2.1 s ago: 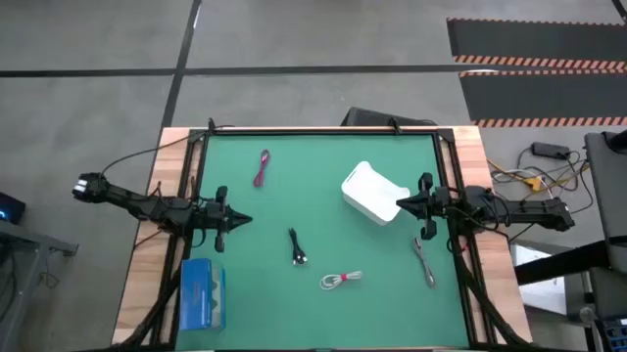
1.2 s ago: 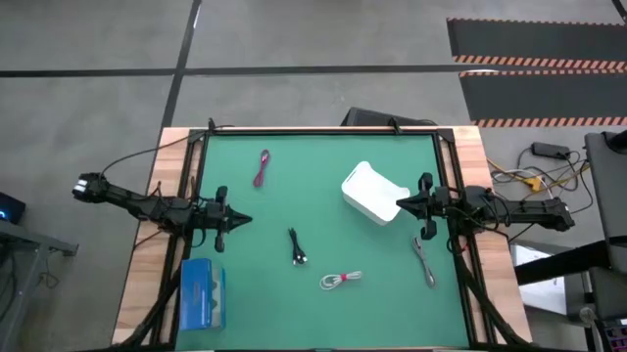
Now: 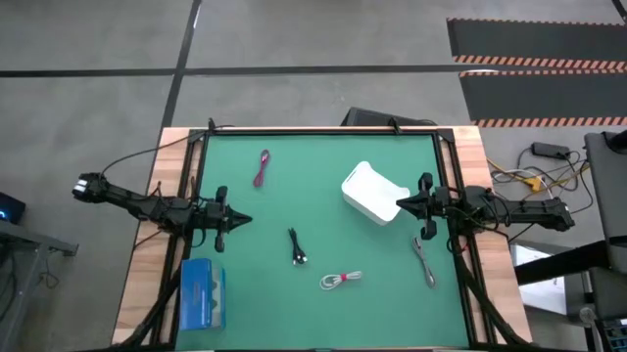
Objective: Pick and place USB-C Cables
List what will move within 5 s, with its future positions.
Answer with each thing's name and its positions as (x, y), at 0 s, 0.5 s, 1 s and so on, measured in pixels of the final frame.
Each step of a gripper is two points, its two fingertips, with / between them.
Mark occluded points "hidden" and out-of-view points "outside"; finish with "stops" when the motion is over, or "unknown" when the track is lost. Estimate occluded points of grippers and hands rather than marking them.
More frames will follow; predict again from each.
robot's left gripper: (252, 220)/(252, 220) (252, 220)/(252, 220) (242, 205)/(242, 205) (238, 199)/(238, 199) (230, 191)/(230, 191) (227, 188)/(227, 188) stops
robot's right gripper: (394, 206)/(394, 206) (394, 206)/(394, 206) (394, 206)/(394, 205) (397, 198)/(397, 198) (393, 196)/(393, 196) (391, 194)/(391, 194) (387, 186)/(387, 186) (367, 185)/(367, 185) (340, 204)/(340, 204) (333, 233)/(333, 233) (342, 257)/(342, 257)

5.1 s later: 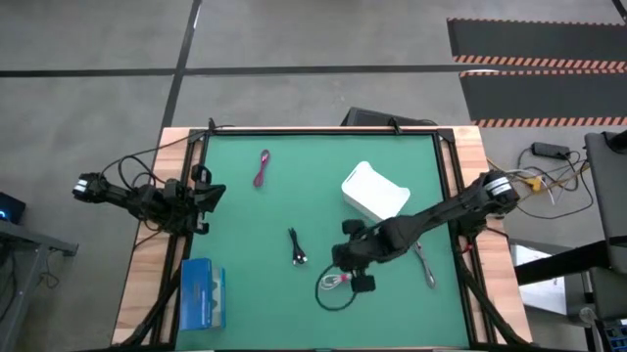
white coiled cable with red tie: (341, 281) (341, 281) (341, 281) (341, 281) hidden hidden hidden hidden hidden (335, 260) (337, 227)
robot's right gripper: (344, 262)/(344, 262) (348, 273)/(348, 273) (342, 277)/(342, 277) (341, 283)/(340, 273) (342, 286)/(341, 272) (339, 286)/(339, 275) (340, 285)/(340, 281) (340, 284)/(340, 281) (339, 280)/(338, 277) (335, 263)/(336, 261) (339, 236)/(340, 234)

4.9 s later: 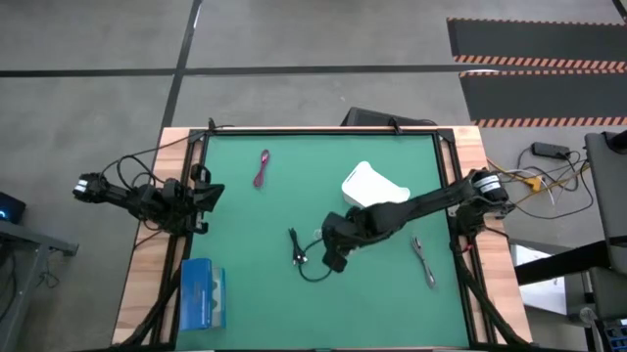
white coiled cable with red tie: (333, 234) (349, 208) hidden hidden hidden hidden hidden hidden hidden hidden hidden
robot's right gripper: (334, 243)/(335, 241) (350, 218)/(351, 216) (368, 195)/(370, 194) (372, 187)/(373, 185) (374, 192)/(375, 190) (373, 189)/(374, 187) (379, 189)/(380, 187) (377, 186)/(378, 184) stops

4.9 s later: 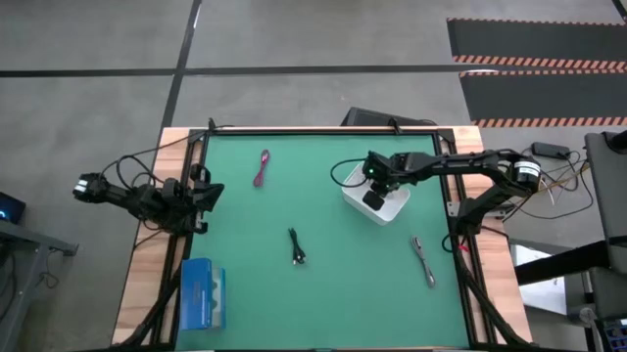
robot's left gripper: (224, 186)/(224, 186) (224, 186)/(224, 186) (224, 186)/(224, 186) (224, 186)/(224, 186) (224, 186)/(224, 186) (224, 186)/(224, 186) (228, 181)/(228, 181) (238, 174)/(238, 174) (252, 164)/(252, 164) (280, 160)/(280, 160) (287, 171)/(287, 171)
robot's right gripper: (373, 187)/(375, 186) (371, 188)/(372, 186) (370, 188)/(372, 187) (371, 189)/(373, 188) (370, 190)/(373, 186) (369, 189)/(373, 184) (368, 196)/(371, 190) (364, 204)/(365, 198) (370, 200)/(371, 194) stops

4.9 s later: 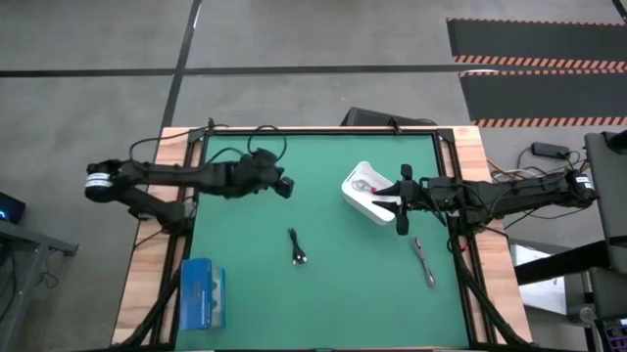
magenta coiled cable: hidden (262, 168) (262, 168) (262, 168) (262, 168) (261, 168) (260, 168) hidden hidden hidden (316, 183)
robot's left gripper: (286, 169)/(286, 169) (272, 171)/(272, 171) (266, 169)/(266, 169) (263, 165)/(268, 167) (263, 167)/(268, 168) (263, 166)/(268, 168) (262, 167)/(267, 169) (265, 168)/(266, 168) (274, 162)/(275, 162) (298, 159)/(299, 159) (315, 180)/(315, 180)

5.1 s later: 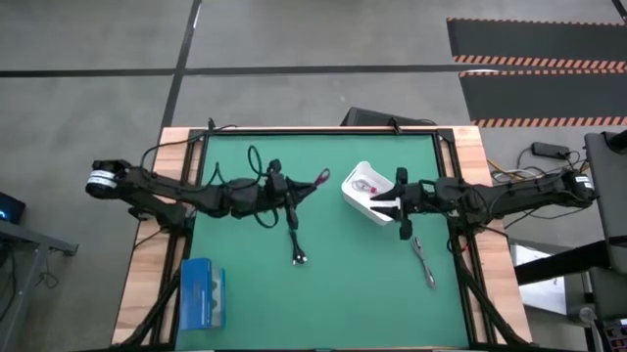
magenta coiled cable: (316, 183) (322, 192) (329, 202) (332, 207) (333, 207) (333, 207) (333, 207) (333, 207) (338, 201) (350, 187) (372, 189)
robot's left gripper: (316, 184)/(316, 185) (327, 203)/(327, 204) (333, 210)/(333, 210) (333, 209)/(333, 210) (333, 209)/(333, 210) (333, 209)/(333, 210) (332, 208)/(333, 214) (328, 207)/(330, 224) (308, 202)/(311, 219) (297, 182)/(304, 198) (293, 175)/(301, 191)
robot's right gripper: (371, 206)/(370, 199) (365, 209)/(364, 202) (350, 209)/(350, 202) (344, 211)/(343, 199) (330, 210)/(329, 196) (326, 205)/(326, 202) (326, 205)/(326, 205) (328, 205)/(328, 204) (331, 199)/(331, 198) (346, 187)/(347, 187) (365, 186)/(365, 185)

